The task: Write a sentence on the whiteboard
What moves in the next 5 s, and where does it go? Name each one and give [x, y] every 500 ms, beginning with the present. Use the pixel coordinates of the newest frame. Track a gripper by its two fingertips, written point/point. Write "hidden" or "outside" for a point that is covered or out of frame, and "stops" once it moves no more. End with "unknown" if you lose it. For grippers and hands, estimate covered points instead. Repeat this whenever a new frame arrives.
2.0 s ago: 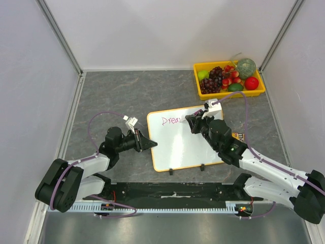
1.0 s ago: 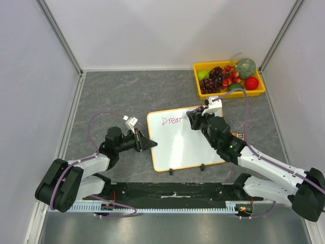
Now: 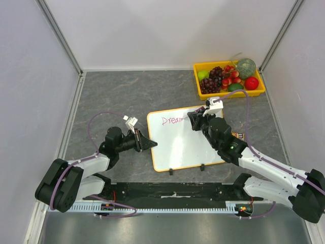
marker with magenta cap: [193, 113] [194, 112] [196, 114] [197, 114] [198, 112] [198, 111] [198, 113] [202, 114] [206, 115] [210, 116] [209, 119]
robot's right gripper: [191, 112]/[191, 112] [192, 110]/[193, 110] [193, 114]/[193, 114] [194, 113]/[195, 113] [197, 110]/[197, 110] [195, 110]/[195, 110] [196, 113]/[196, 113] [196, 114]/[196, 114] [197, 114]/[197, 114] [205, 115]/[205, 115] [206, 119]/[206, 119]

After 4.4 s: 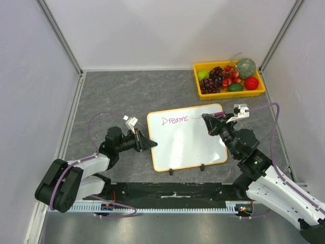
marker with magenta cap: [210, 115] [209, 118] [209, 120] [206, 115] [207, 109] [208, 106] [207, 109] [209, 109] [208, 111] stops
robot's right gripper: [205, 114]/[205, 114] [206, 119]/[207, 119] [205, 120]/[205, 120] [203, 114]/[203, 114] [198, 108]/[198, 108] [204, 107]/[204, 107] [205, 107]/[205, 107] [206, 108]/[207, 108] [204, 109]/[204, 109] [205, 111]/[205, 111] [205, 113]/[206, 113]

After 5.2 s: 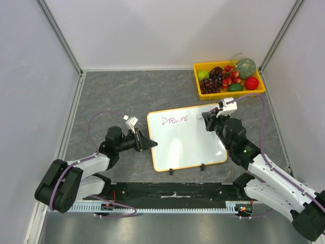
robot's right gripper: [205, 113]/[205, 113] [205, 110]/[205, 110] [207, 109]/[207, 109] [208, 111]/[208, 111] [208, 113]/[208, 113] [208, 111]/[209, 111] [209, 111]/[209, 111] [209, 111]/[209, 111] [211, 110]/[211, 110] [211, 109]/[211, 109] [209, 109]/[209, 109]

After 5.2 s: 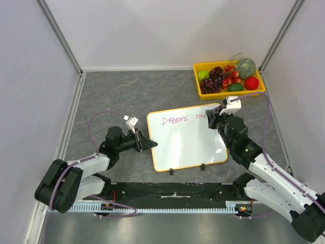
marker with magenta cap: [211, 111] [212, 112] [213, 112] [214, 110] [215, 109] [215, 108] [214, 108] [215, 109] [216, 111] [217, 112] [220, 112]
robot's right gripper: [209, 110]/[209, 110] [210, 112]/[211, 112] [211, 111]/[212, 111] [212, 109]/[212, 109] [213, 109]/[213, 109] [215, 108]/[216, 108] [214, 107]/[214, 107] [213, 107]/[213, 107] [213, 111]/[213, 111] [214, 112]/[215, 112] [218, 111]/[218, 111]

